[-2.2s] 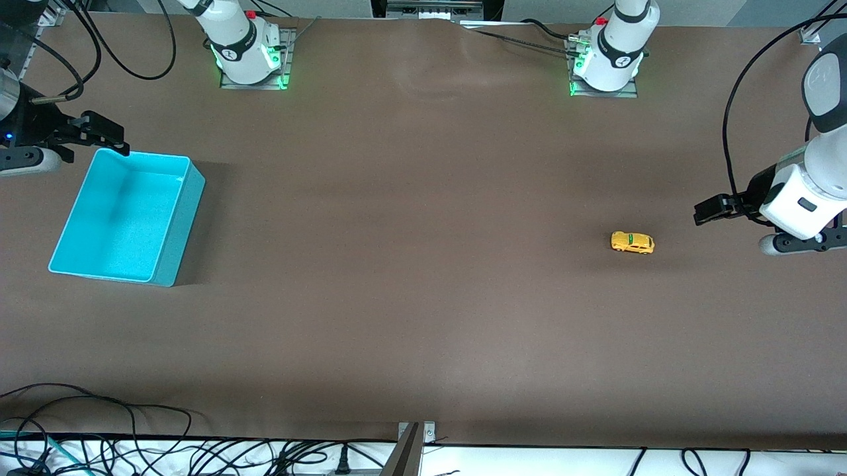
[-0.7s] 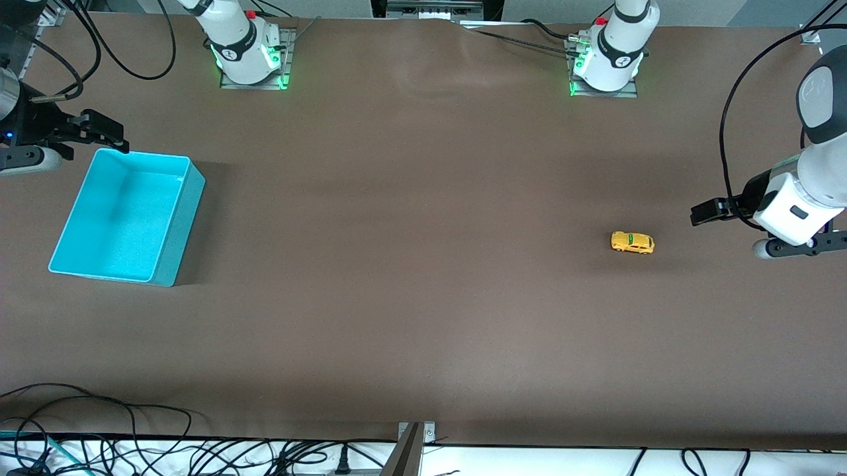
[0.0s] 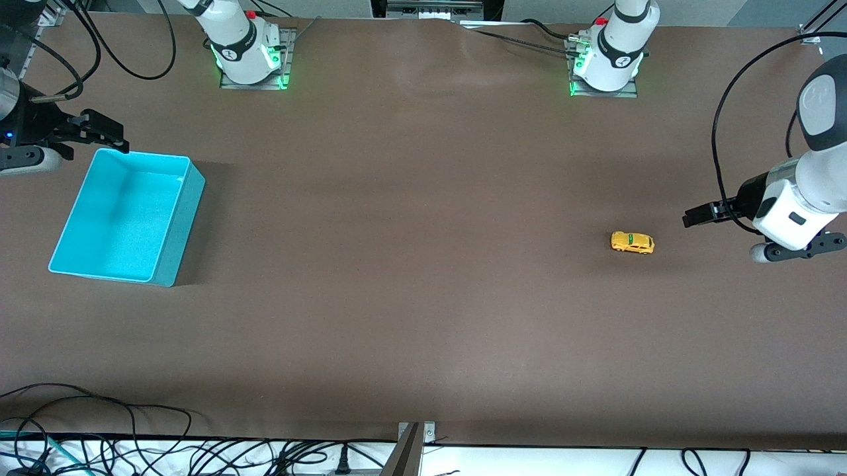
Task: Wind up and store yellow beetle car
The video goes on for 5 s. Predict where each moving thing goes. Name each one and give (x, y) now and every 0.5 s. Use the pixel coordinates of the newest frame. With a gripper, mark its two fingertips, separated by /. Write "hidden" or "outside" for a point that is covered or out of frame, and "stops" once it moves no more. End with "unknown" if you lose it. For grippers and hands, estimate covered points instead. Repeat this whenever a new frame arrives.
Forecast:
robot's left gripper: (686, 222)/(729, 214) (684, 230)/(717, 206) (683, 233)/(710, 201) (682, 232)/(709, 200) (682, 247)/(687, 206) (667, 253)/(661, 215) (650, 251)/(642, 217) (632, 255)/(629, 222) (634, 255)/(631, 222) (635, 255)/(631, 223) (629, 249)/(627, 235)

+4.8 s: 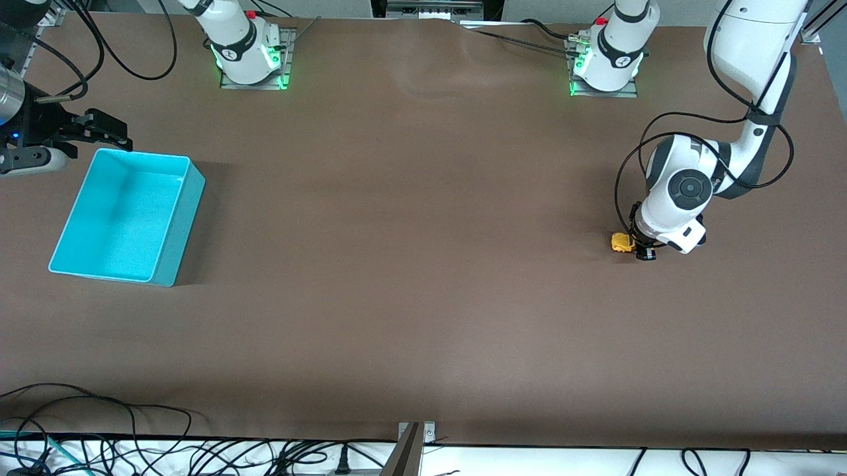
yellow beetle toy car: (633, 243) (605, 241) (568, 229) (581, 231) (612, 237) (642, 242) (649, 243) (654, 244) (644, 242) (542, 230) (392, 214)
robot's left gripper: (634, 252)/(630, 233) (607, 247)/(605, 233) (565, 232)/(565, 219) (576, 234)/(577, 221) (614, 242)/(614, 228) (642, 247)/(642, 234) (650, 249)/(651, 236) (655, 250)/(655, 236) (655, 253)/(655, 233) (655, 261)/(654, 228) (657, 270)/(657, 235)

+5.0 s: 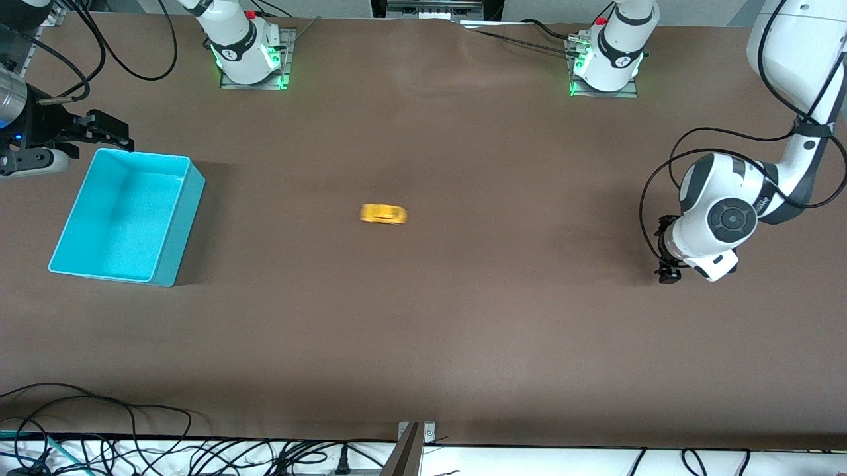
yellow beetle toy car: (384, 213) (244, 206) (225, 205) stops
robot's left gripper: (657, 271)/(657, 236) (681, 297)/(679, 259) (697, 296)/(713, 258) (703, 265)/(744, 244) (710, 235)/(762, 229) (702, 234)/(753, 229) (710, 230)/(760, 222) (712, 230)/(761, 222) stops
robot's right gripper: (83, 154)/(132, 147) (83, 154)/(132, 147) (83, 154)/(132, 148) (91, 157)/(139, 150) (123, 170)/(168, 161) (181, 186)/(218, 168) (196, 200)/(219, 170) (210, 223)/(222, 190) (219, 218)/(230, 187) (223, 212)/(232, 187) (222, 209)/(226, 194)

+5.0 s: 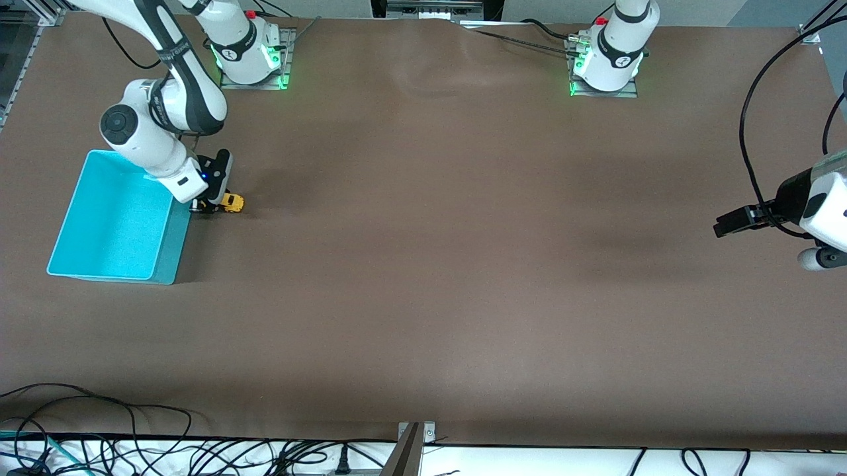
yellow beetle toy car: (222, 202) (205, 186) (172, 178) (131, 176) (125, 185) (133, 192) (141, 196) stops
robot's right gripper: (221, 208)/(225, 194) (205, 195)/(208, 179) (170, 186)/(171, 170) (130, 181)/(127, 166) (128, 188)/(123, 175) (140, 196)/(133, 184) (146, 201)/(137, 182) (135, 205)/(124, 178) (106, 204)/(102, 171) (101, 205)/(113, 168) (99, 207)/(136, 175)

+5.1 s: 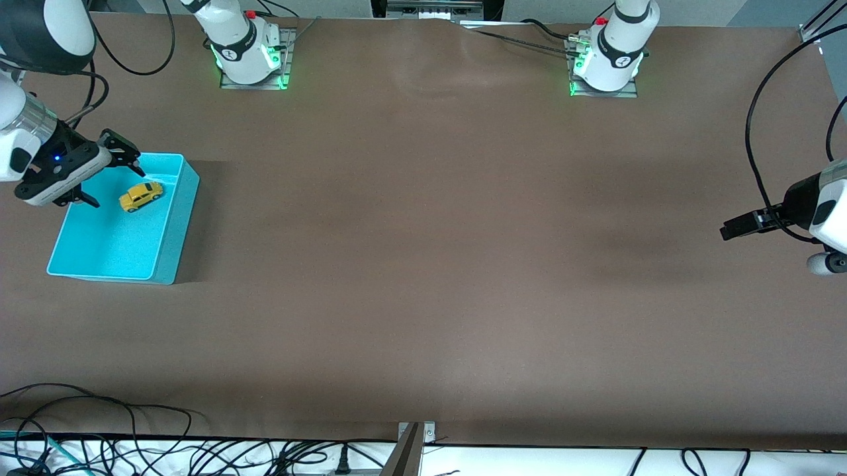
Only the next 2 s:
robot's right gripper: (101, 202)/(141, 175) (100, 184)/(148, 170) (88, 184)/(139, 173) (99, 178)/(150, 168) (99, 174)/(149, 165)

